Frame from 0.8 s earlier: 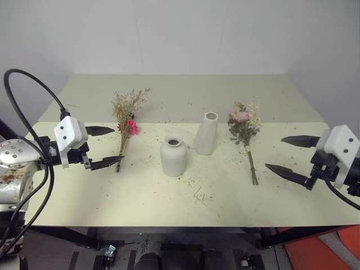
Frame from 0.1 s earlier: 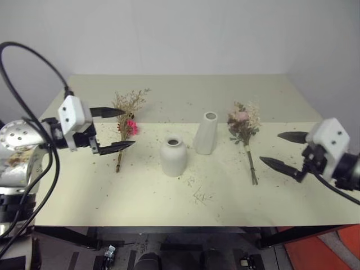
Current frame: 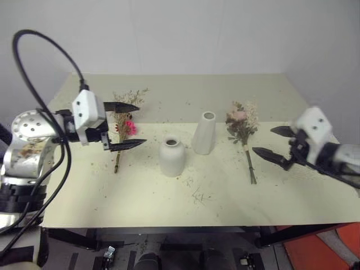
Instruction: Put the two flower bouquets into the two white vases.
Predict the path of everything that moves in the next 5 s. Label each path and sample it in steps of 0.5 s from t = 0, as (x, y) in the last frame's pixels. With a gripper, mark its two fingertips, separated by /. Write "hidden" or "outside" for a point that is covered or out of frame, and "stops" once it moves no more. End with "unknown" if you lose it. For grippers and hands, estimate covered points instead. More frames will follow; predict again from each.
pale pink rose bouquet: (245, 132) (245, 132) (242, 130) (271, 33) (260, 5) (238, 24) (229, 35) (221, 47) (214, 62) (209, 72) (211, 72)
left gripper: (140, 109)/(147, 140) (163, 115)/(165, 146) (154, 123)/(157, 152) (152, 123)/(156, 152) (150, 120)/(155, 149) (143, 121)/(148, 150) (141, 121)/(147, 151) (139, 121)/(146, 151) (138, 120)/(145, 150) (131, 115)/(141, 142) (128, 126)/(134, 142)
right gripper: (270, 130)/(252, 148) (246, 126)/(236, 148) (244, 141)/(242, 145) (272, 52)/(269, 53) (246, 25)/(242, 25) (222, 47)/(218, 47) (214, 65)/(211, 64) (208, 80)/(204, 79) (210, 94)/(200, 97) (221, 113)/(200, 122) (221, 113)/(203, 129)

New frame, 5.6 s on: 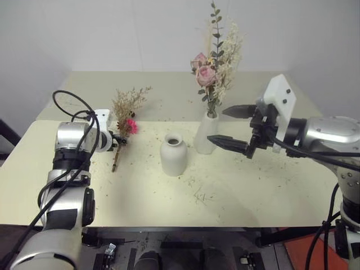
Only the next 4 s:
bright pink gerbera bouquet: (125, 122) (123, 89) (119, 48) (132, 24) (165, 49) (177, 67) (175, 78) (175, 90) (175, 101)
left gripper: (123, 139)/(126, 143) (128, 113)/(131, 114) (132, 77)/(135, 77) (150, 59)/(154, 59) (175, 88)/(178, 88) (182, 108)/(186, 110) (172, 117)/(176, 122) (150, 123)/(157, 135) (129, 129)/(137, 148)
right gripper: (222, 113)/(206, 137) (225, 117)/(209, 141) (228, 122)/(212, 147) (231, 126)/(215, 151) (241, 128)/(222, 152) (246, 129)/(226, 153) (249, 132)/(230, 156) (254, 135)/(235, 159) (259, 138)/(241, 161)

